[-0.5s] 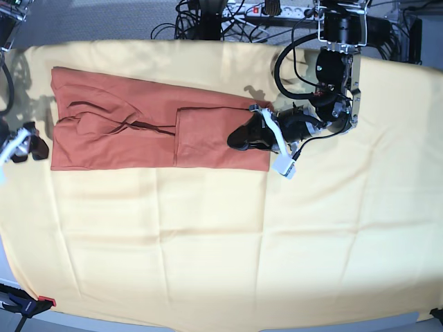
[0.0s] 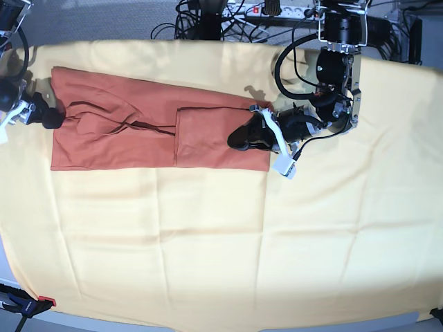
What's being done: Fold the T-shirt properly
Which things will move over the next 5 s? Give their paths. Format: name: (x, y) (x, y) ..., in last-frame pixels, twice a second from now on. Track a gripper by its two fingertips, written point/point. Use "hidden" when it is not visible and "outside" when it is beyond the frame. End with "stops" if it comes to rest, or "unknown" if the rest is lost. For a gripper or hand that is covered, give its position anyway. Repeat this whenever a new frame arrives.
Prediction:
red T-shirt: (154, 126) (147, 127) (140, 129) (133, 131) (153, 133) (169, 135) (183, 135) stops
robot's left gripper: (235, 143)/(234, 143) (234, 143)/(234, 143) (233, 145)/(233, 144) (267, 154)/(267, 154) (285, 152)/(285, 152) (285, 148)/(284, 148) (285, 147)/(284, 147) (284, 144)/(284, 144) (284, 142)/(284, 142) (284, 142)/(284, 142) (283, 137)/(283, 137)
robot's right gripper: (60, 126)/(49, 124) (86, 122)/(77, 121) (93, 115)/(91, 115) (55, 147)/(53, 148) (99, 152)/(97, 153) (194, 134)/(192, 137) (233, 125)/(217, 141) (237, 132)/(218, 153) (226, 128)/(207, 149) (224, 141)/(203, 163) (235, 140)/(214, 162)

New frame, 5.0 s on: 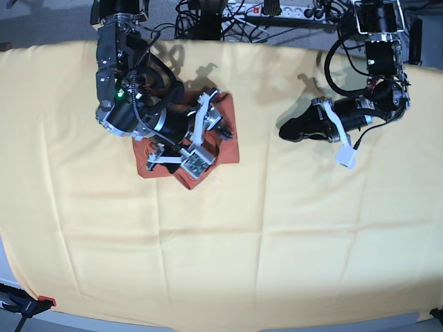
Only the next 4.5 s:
red T-shirt: (186, 136) (188, 137) (191, 138) (194, 139) (198, 140) stops
robot's left gripper: (283, 137)/(283, 137) (283, 135)/(283, 134) (283, 135)/(283, 135) (284, 135)/(284, 134) (284, 135)/(284, 134) (284, 135)/(284, 134) (284, 135)/(284, 134) (283, 131)/(283, 131) stops
robot's right gripper: (235, 140)/(214, 162) (276, 109)/(261, 137) (260, 133)/(239, 158) (222, 129)/(201, 153) (206, 136)/(192, 151) (254, 136)/(252, 138) (300, 116)/(283, 145) (264, 103)/(247, 129) (259, 109)/(257, 112) (258, 107)/(253, 115)

